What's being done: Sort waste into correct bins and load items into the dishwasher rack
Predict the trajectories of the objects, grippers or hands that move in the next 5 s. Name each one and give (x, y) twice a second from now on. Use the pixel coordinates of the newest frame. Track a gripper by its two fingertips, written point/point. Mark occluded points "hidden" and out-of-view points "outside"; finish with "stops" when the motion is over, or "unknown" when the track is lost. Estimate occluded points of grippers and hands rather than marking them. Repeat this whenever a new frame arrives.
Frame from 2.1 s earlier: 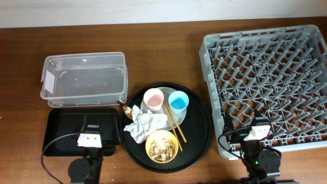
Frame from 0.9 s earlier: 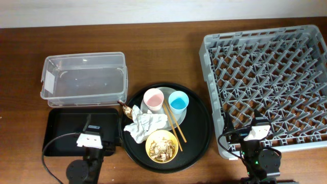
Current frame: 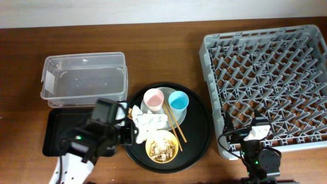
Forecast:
large crumpled white napkin: (144, 124) (145, 123) (145, 122) (145, 122) (145, 122) (123, 102) (96, 78) (99, 83) stops
gold foil wrapper: (132, 116) (132, 116) (132, 116) (132, 116) (132, 116) (132, 116) (133, 117) (133, 117) (132, 118) (126, 106) (113, 87)
robot's left gripper: (125, 132)/(136, 132) (140, 132)/(155, 133) (142, 126)/(156, 127) (138, 129)/(152, 129) (139, 130)/(152, 130) (146, 126)/(146, 126) (103, 77)/(103, 77) (120, 117)/(134, 114) (130, 124)/(140, 119) (137, 127)/(137, 127) (101, 77)/(101, 77)

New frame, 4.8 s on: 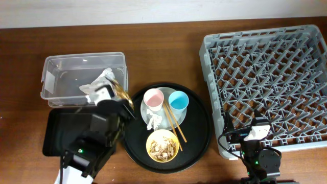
gold foil wrapper: (121, 91) (103, 83) (101, 81) (101, 81) (101, 81) (101, 81) hidden hidden (101, 81) stops
small crumpled white tissue: (154, 120) (154, 120) (154, 120) hidden hidden hidden hidden hidden (120, 83) stops
yellow bowl: (162, 146) (162, 146) (162, 146) (162, 146) (162, 146) (162, 146) (162, 146) (162, 146) (162, 145) (162, 144) (153, 139)
food scraps (shells and rice): (162, 148) (162, 148) (162, 148) (162, 148) (162, 148) (162, 148) (162, 148) (162, 148) (162, 148) (162, 146) (153, 141)
robot's left gripper: (127, 104)/(127, 104) (93, 83)/(105, 75) (148, 124)/(152, 124) (147, 120)/(159, 123) (148, 119)/(160, 121) (143, 116)/(143, 116) (97, 82)/(112, 76) (141, 135)/(146, 135) (149, 141)/(153, 142) (144, 136)/(149, 137) (147, 142)/(147, 142)

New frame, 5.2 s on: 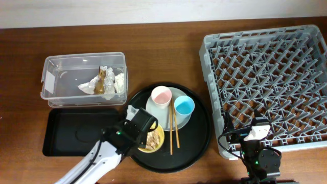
yellow bowl: (148, 136) (142, 132) (142, 130) (137, 123) (81, 124) (79, 111) (79, 111) (96, 119) (127, 133) (145, 141) (145, 141)
food scraps (shells and rice): (149, 139) hidden hidden hidden (78, 129) (77, 131) stops
pink cup: (161, 97) (164, 97) (166, 97) (166, 97) (166, 97) (166, 97) (166, 97) (166, 97) (166, 97) (165, 98) (158, 88)
robot's left gripper: (134, 135)/(134, 135) (148, 130)/(154, 131) (150, 133)/(155, 134) (152, 126)/(152, 126) (89, 113)/(89, 113) (70, 106)/(70, 106) (73, 108)/(73, 108) (119, 107)/(119, 107) (150, 139)/(160, 141) (153, 96)/(159, 95) (150, 87)/(150, 87)

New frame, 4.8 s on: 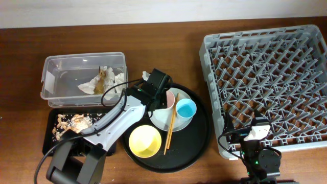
pink cup: (165, 100) (147, 71) (163, 82) (179, 94) (189, 88) (218, 63) (224, 66) hidden hidden hidden hidden
blue cup: (186, 109) (186, 109) (186, 109) (186, 109) (186, 109) (186, 109) (186, 109) (186, 109) (187, 105) (188, 100) (188, 95)
robot's left gripper: (156, 100)/(156, 100) (135, 71)/(135, 71) (167, 88)/(167, 88) (179, 96)/(179, 96) (169, 86)/(174, 89) (129, 82)/(155, 83) (129, 82)/(154, 83) (129, 82)/(154, 83) (130, 82)/(155, 82) (173, 107)/(184, 108) (178, 106)/(178, 106)
robot's right gripper: (228, 112)/(254, 110) (217, 125)/(238, 114) (200, 119)/(205, 101) (189, 116)/(189, 102) (188, 99)/(193, 89) (221, 73)/(236, 73) (222, 75)/(235, 75) (219, 78)/(236, 78) (204, 88)/(226, 88) stops

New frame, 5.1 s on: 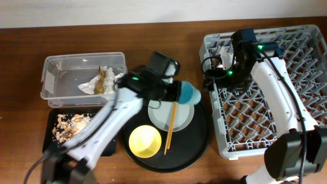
blue cup: (189, 94) (161, 78) (175, 84) (180, 84) (248, 98) (236, 102) (239, 104) (235, 107) stops
robot's left gripper: (180, 96)/(180, 96) (155, 78)/(155, 78) (170, 84)/(170, 84) (147, 75)/(161, 77) (140, 79)/(155, 80) (140, 80)/(155, 81) (140, 81)/(155, 81) (131, 79)/(147, 78) (86, 83)/(109, 72) stops
robot's right gripper: (204, 88)/(226, 88) (187, 90)/(190, 90) (181, 90)/(178, 87) (186, 92)/(188, 89) (244, 99)/(257, 103) (233, 104)/(246, 107) (234, 106)/(248, 109) (224, 104)/(241, 107) (169, 120)/(176, 120) (175, 119)/(178, 120) (173, 119)/(178, 119)

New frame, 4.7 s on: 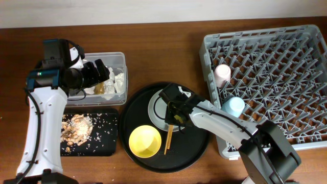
wooden chopstick: (170, 126) (170, 126) (170, 126) (171, 124) (172, 122) (176, 116) (180, 109) (189, 102) (222, 88) (237, 82) (237, 82)
wooden chopstick: (173, 121) (175, 122) (183, 119) (217, 100) (244, 84) (244, 84) (243, 84) (244, 84) (245, 85) stops
robot's right gripper: (173, 118)/(178, 119) (173, 119)/(178, 120) (183, 121)/(183, 121) (253, 67)/(254, 67) (198, 79)/(209, 84) (166, 112)/(175, 114) (168, 119)/(174, 120) (202, 85)/(203, 85) (248, 63)/(252, 62) (153, 109)/(163, 104) (133, 157)/(143, 148)

